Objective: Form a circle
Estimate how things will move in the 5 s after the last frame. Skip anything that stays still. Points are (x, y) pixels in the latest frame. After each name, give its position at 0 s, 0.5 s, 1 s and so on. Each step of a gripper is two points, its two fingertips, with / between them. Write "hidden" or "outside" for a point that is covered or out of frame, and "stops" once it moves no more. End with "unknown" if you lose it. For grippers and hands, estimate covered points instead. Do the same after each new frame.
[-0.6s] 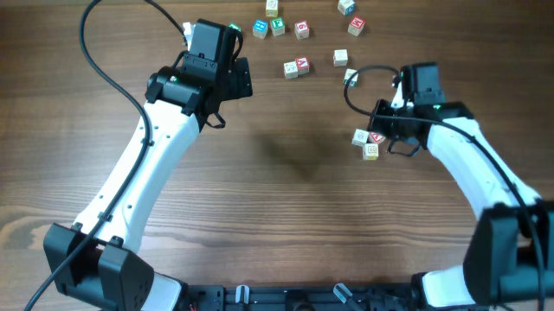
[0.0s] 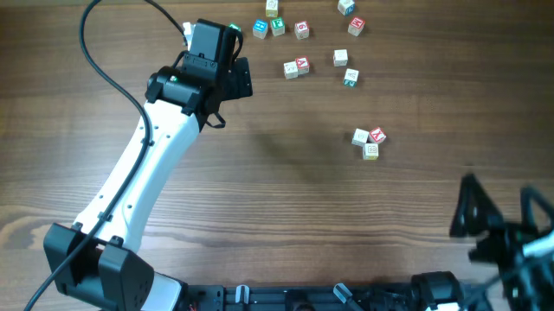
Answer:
robot's left gripper: (189, 77)/(237, 72) (189, 77)/(237, 72) (189, 77)/(237, 72) (189, 77)/(237, 72) (189, 77)/(237, 72) (189, 77)/(237, 72) (189, 77)/(237, 72) (189, 77)/(237, 72) (189, 77)/(237, 72) (189, 71)/(240, 67) (86, 89)/(153, 74)
robot's right gripper: (467, 175)/(524, 186) (454, 229)/(500, 249) (454, 186)/(524, 177) (406, 160)/(464, 146) (390, 161)/(441, 147) (388, 162)/(439, 147) (380, 168)/(426, 154) stops

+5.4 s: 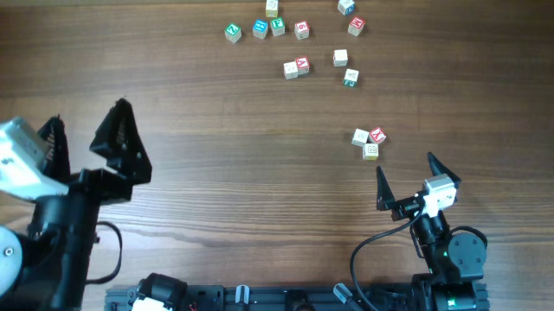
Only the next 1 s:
robot's left gripper: (55, 117)/(123, 102) (121, 154)/(159, 135) (128, 176)/(160, 157)

